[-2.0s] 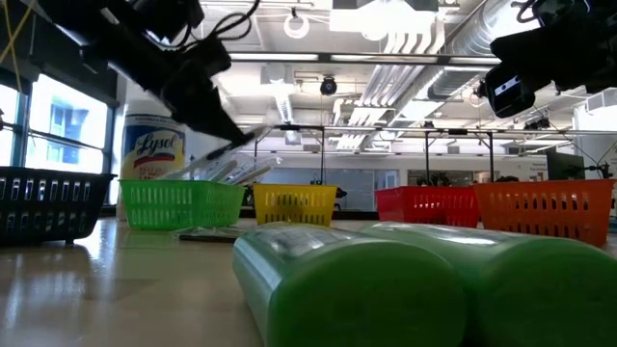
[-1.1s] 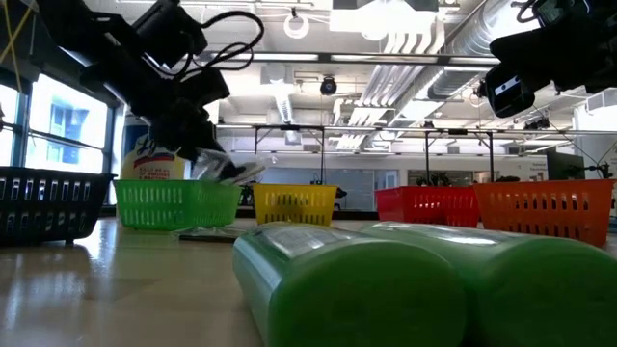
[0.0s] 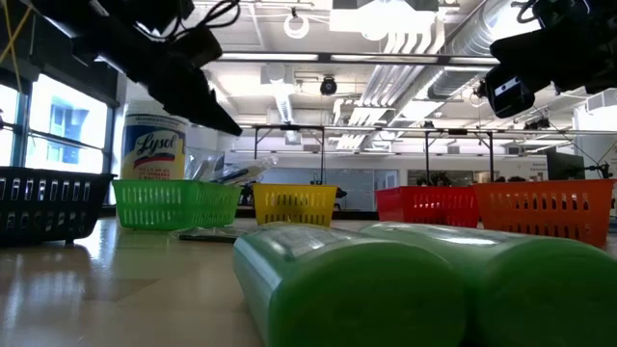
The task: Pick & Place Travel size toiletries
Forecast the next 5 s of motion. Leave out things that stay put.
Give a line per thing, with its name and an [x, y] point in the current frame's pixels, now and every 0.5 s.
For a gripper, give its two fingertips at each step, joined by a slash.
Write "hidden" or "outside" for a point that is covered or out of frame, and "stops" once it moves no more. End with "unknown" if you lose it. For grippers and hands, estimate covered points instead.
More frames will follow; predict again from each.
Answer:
packaged blue toothbrush: [201, 177] [201, 177] [203, 178] [205, 179] [213, 165] [207, 164] [198, 176] stops
robot's left gripper: [240, 129]/[239, 129] [206, 146]/[184, 141] [215, 169]/[200, 175] [227, 157]/[224, 159] [237, 135]/[237, 135] [236, 124]/[236, 124] [228, 145]/[228, 145] [225, 156]/[226, 156] [205, 135]/[206, 130] [163, 45]/[149, 36] [125, 42]/[125, 42]

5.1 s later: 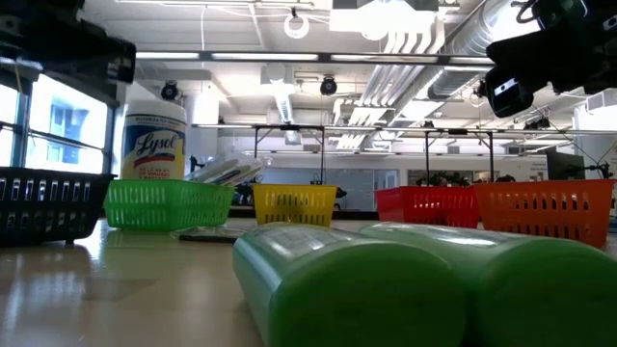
robot's left gripper: [124, 52]/[124, 52] [120, 87]/[120, 87] [116, 98]/[116, 98] [120, 102]/[120, 102] [121, 102]/[121, 102] [124, 102]/[124, 102] [126, 94]/[126, 94] stops
robot's right gripper: [488, 49]/[487, 50] [488, 44]/[488, 44] [484, 51]/[484, 51] [483, 49]/[482, 50] [484, 56]/[484, 56] [478, 61]/[477, 61] [478, 60]/[478, 60] [478, 60]/[478, 60] [480, 72]/[479, 73] [572, 110]/[572, 110] outside

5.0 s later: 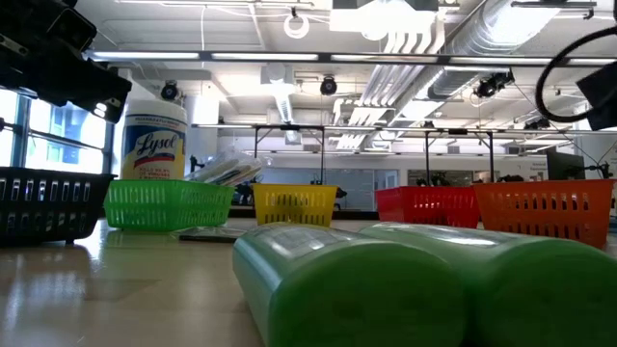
robot's left gripper: [126, 92]/[126, 92] [126, 92]/[126, 92] [126, 92]/[126, 92] [127, 90]/[127, 90] [127, 90]/[127, 90] [127, 89]/[127, 89] [125, 87]/[125, 87] [126, 83]/[126, 83] [148, 63]/[147, 62] [221, 54]/[215, 39] [330, 1]/outside

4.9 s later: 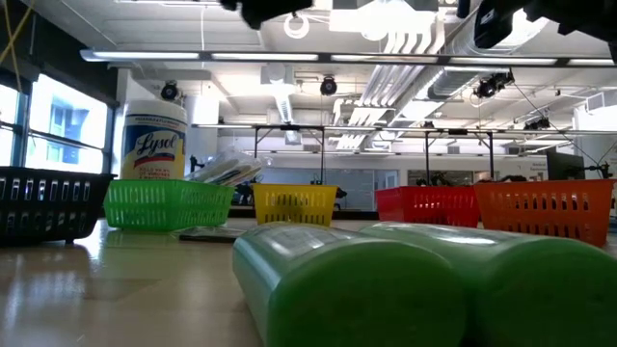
robot's left gripper: [310, 2]/outside outside outside outside outside outside outside outside outside outside [96, 30]/[92, 29]
robot's right gripper: outside outside outside outside outside outside outside outside outside [504, 34]/[504, 34] [505, 50]/[505, 50]

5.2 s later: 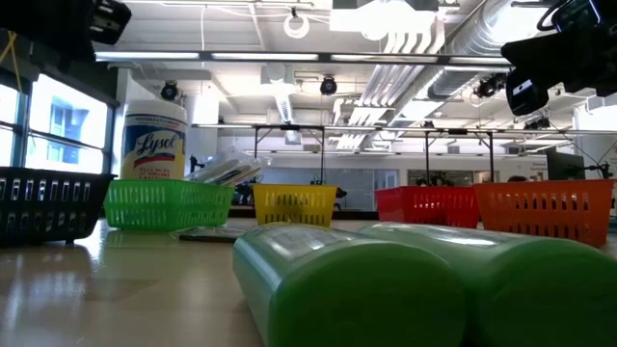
small black tube: hidden [40, 127] [34, 145] [24, 169] hidden hidden hidden hidden hidden hidden hidden
robot's left gripper: [94, 63]/[90, 62] [34, 134]/[28, 134] [4, 162]/outside [6, 184]/outside [9, 182]/[2, 182] [15, 182]/outside outside [54, 135]/[54, 134] [103, 28]/[103, 28] [146, 50]/[146, 50] [141, 40]/[141, 40]
robot's right gripper: [505, 50]/[504, 50] [506, 51]/[506, 51] [508, 50]/[508, 50] [508, 51]/[508, 51] [508, 51]/[508, 51] [508, 50]/[508, 51] [507, 51]/[507, 51] [508, 67]/[508, 67] [515, 58]/[515, 58] [518, 56]/[518, 56] [503, 65]/[502, 65]

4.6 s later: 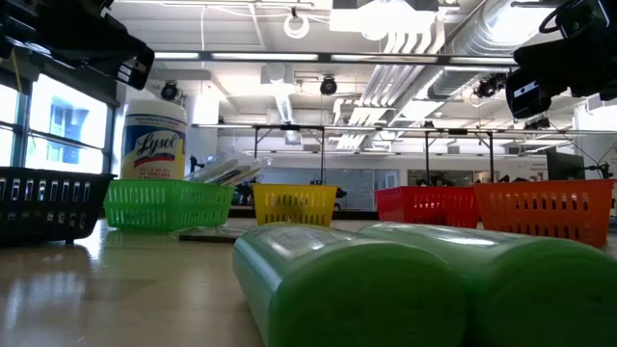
robot's left gripper: [145, 50]/[145, 50] [142, 36]/[142, 36] [133, 81]/[133, 81] [107, 82]/[107, 82] [144, 59]/[144, 59] [154, 49]/[154, 49] [154, 51]/[154, 51] [149, 64]/[149, 64] [144, 74]/[144, 74] stops
robot's right gripper: [518, 56]/[517, 56] [503, 65]/[502, 65] [497, 83]/[497, 83] [484, 106]/[484, 106] [487, 103]/[487, 103] [485, 80]/[485, 80] [428, 81]/[428, 81] [306, 103]/[307, 107] [243, 161]/[254, 182] [223, 180]/[235, 191] [227, 228]/[238, 226]

